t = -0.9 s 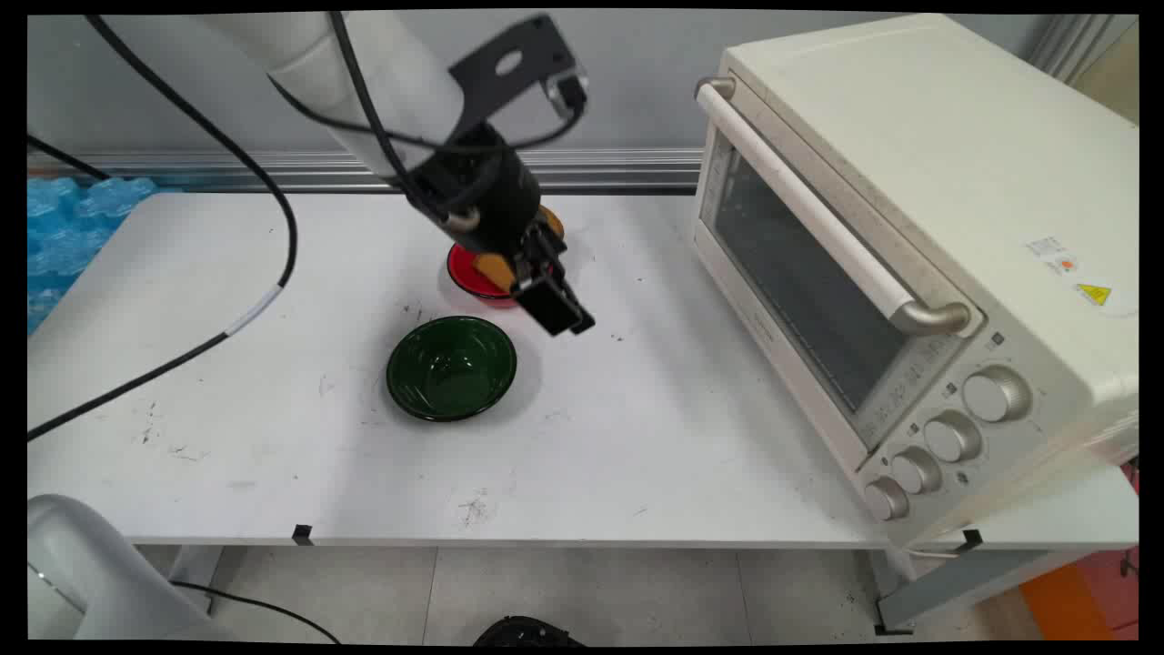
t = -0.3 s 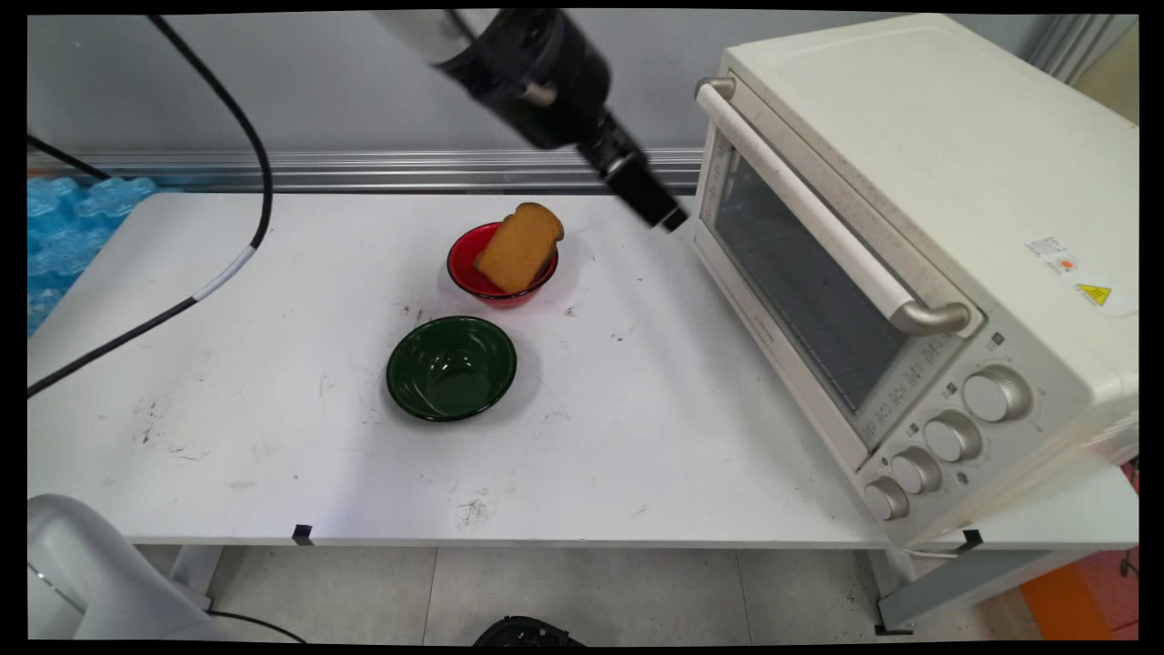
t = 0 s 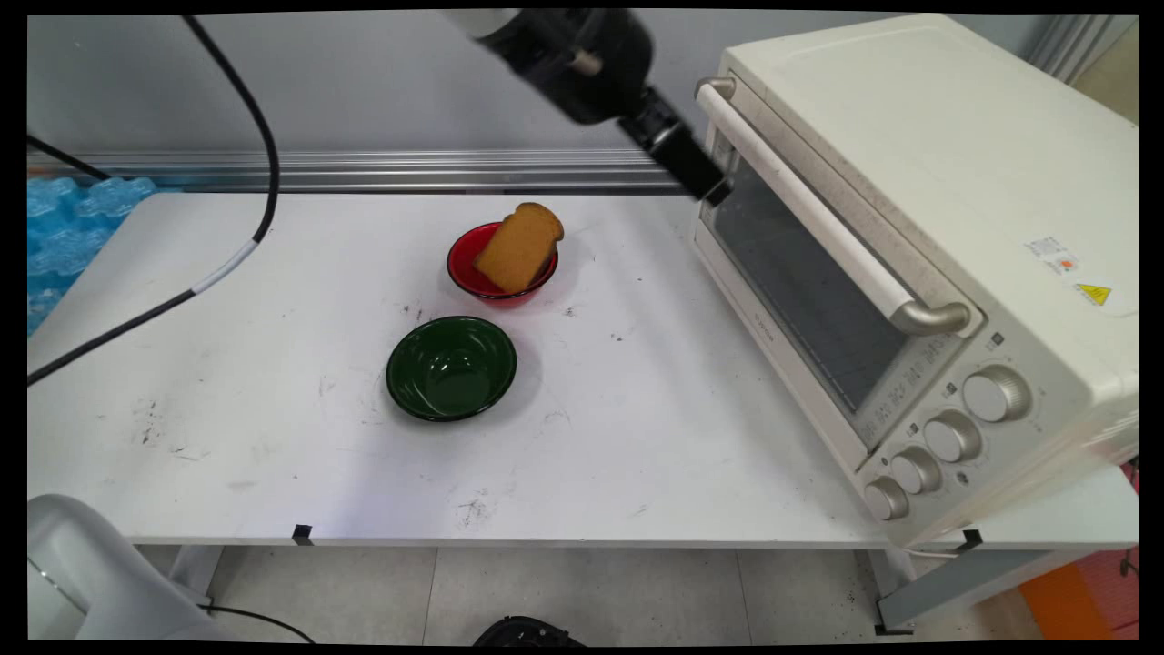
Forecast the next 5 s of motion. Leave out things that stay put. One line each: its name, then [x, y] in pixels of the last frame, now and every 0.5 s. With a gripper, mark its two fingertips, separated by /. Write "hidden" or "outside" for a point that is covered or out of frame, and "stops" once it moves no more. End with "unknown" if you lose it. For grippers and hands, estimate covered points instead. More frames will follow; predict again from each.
toaster oven door: [809, 278] [809, 278] [809, 278] [809, 278] [809, 278] [809, 278] [802, 281] [786, 287] [767, 296] [751, 306] [732, 316]
black robot gripper: [717, 198]/[726, 189] [788, 165]/[799, 154] [824, 153]/[837, 142] [836, 165]/[847, 156] [826, 177]/[840, 168] [814, 189]/[828, 180] [800, 200]/[814, 190] [768, 224]/[782, 215] [733, 251]/[747, 242] [702, 276]/[717, 267] [667, 300]/[684, 291]

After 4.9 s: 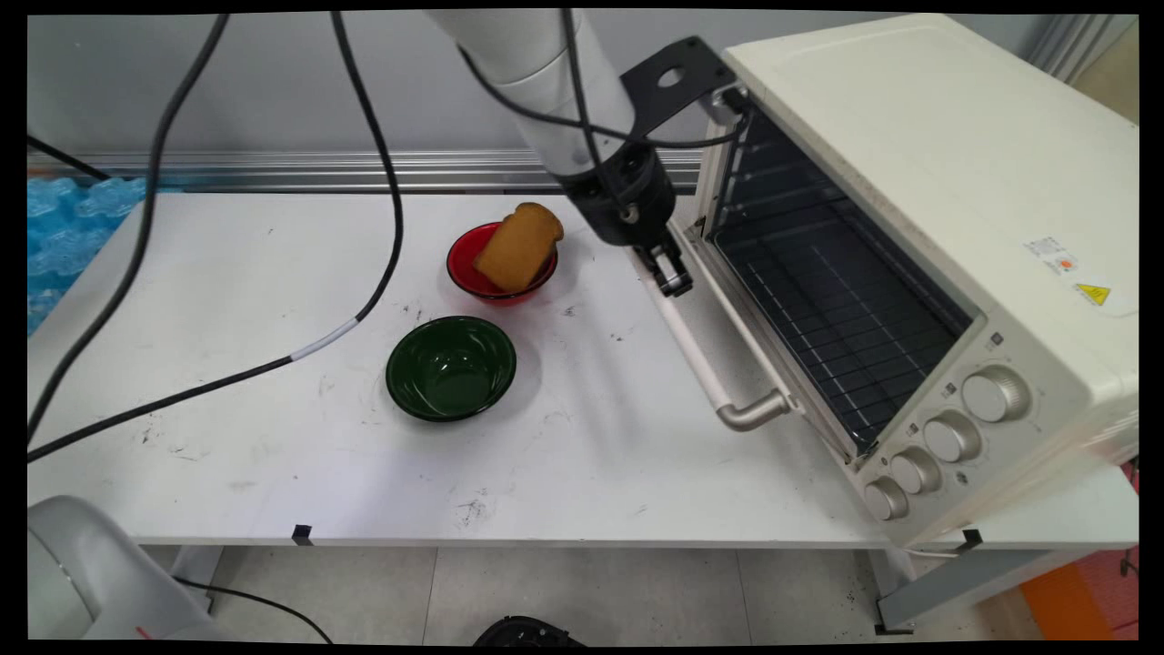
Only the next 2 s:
toaster oven door: [735, 315] [717, 326] [702, 336] [692, 342] [686, 346]
black robot gripper: [671, 297]/[687, 287] [642, 320]/[659, 311] [618, 340]/[636, 331] [599, 350]/[619, 340] [586, 353]/[607, 342]

